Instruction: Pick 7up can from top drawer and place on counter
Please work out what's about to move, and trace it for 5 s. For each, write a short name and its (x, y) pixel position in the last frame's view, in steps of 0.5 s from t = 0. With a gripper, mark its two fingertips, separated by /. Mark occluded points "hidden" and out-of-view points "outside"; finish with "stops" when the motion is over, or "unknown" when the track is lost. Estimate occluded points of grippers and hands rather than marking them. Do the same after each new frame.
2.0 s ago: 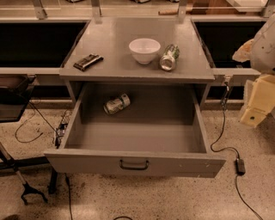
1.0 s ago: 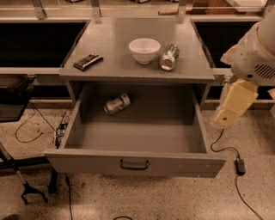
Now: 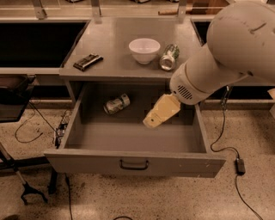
robot gripper with yellow fingers: (145, 125)/(173, 76) (141, 125)/(169, 77) (128, 125)/(157, 79) (107, 126)/(137, 84) (100, 124)/(134, 84) (99, 122)/(141, 87) (100, 122)/(153, 97) (98, 116)/(150, 106) (95, 113)/(145, 112) (92, 110)/(141, 116) (90, 107)/(136, 120)

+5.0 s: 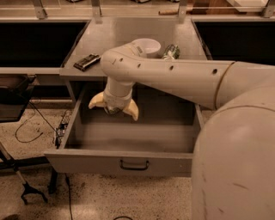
robot gripper with yellow fingers: (90, 107)/(136, 120) (81, 103)/(124, 121) (78, 102)/(120, 121) (78, 101)/(119, 121) (77, 99)/(117, 120) (76, 97)/(116, 118) (78, 96)/(117, 114) (80, 97)/(120, 113) (83, 98)/(122, 113) (87, 98)/(123, 113) (93, 100)/(122, 113)

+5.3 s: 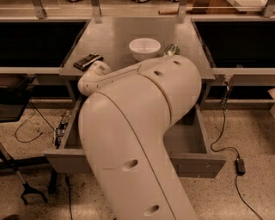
silver and green 7up can: hidden hidden hidden hidden (126, 104) (133, 101) (135, 101) (135, 100) (138, 100) (142, 100) (148, 96)
robot gripper with yellow fingers: (97, 101)/(122, 113) (100, 102)/(122, 113) (104, 104)/(123, 112) (107, 106)/(125, 112) (110, 106)/(130, 113) (119, 107)/(139, 112) (122, 110)/(142, 112) (123, 109)/(143, 111) (127, 110)/(146, 110) (133, 111)/(151, 110) (140, 108)/(155, 106)

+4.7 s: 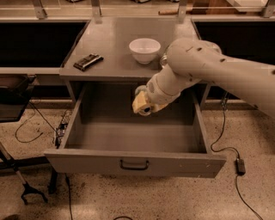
silver and green 7up can: (144, 100) (150, 92) (148, 80) (142, 69) (134, 60) (132, 62) (122, 57) (107, 51) (98, 46) (96, 43) (101, 45)
robot gripper with yellow fingers: (135, 111)/(153, 110) (141, 105)/(155, 102) (140, 94)/(151, 91) (134, 84)/(145, 81) (125, 76)/(137, 73) (123, 78)/(135, 75) (112, 72)/(126, 69) (97, 63)/(114, 62) (88, 57)/(107, 57) (85, 53)/(106, 54) (91, 52)/(113, 55)

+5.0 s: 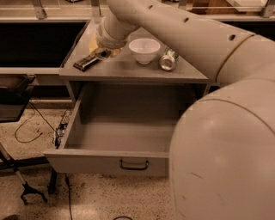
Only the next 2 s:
silver and green 7up can: (101, 45) (107, 48) (110, 52) (108, 52) (106, 52)
robot gripper with yellow fingers: (91, 52)/(113, 55) (96, 56)/(118, 59) (98, 61)/(119, 63) (96, 61)/(117, 63) (93, 61)/(115, 63)

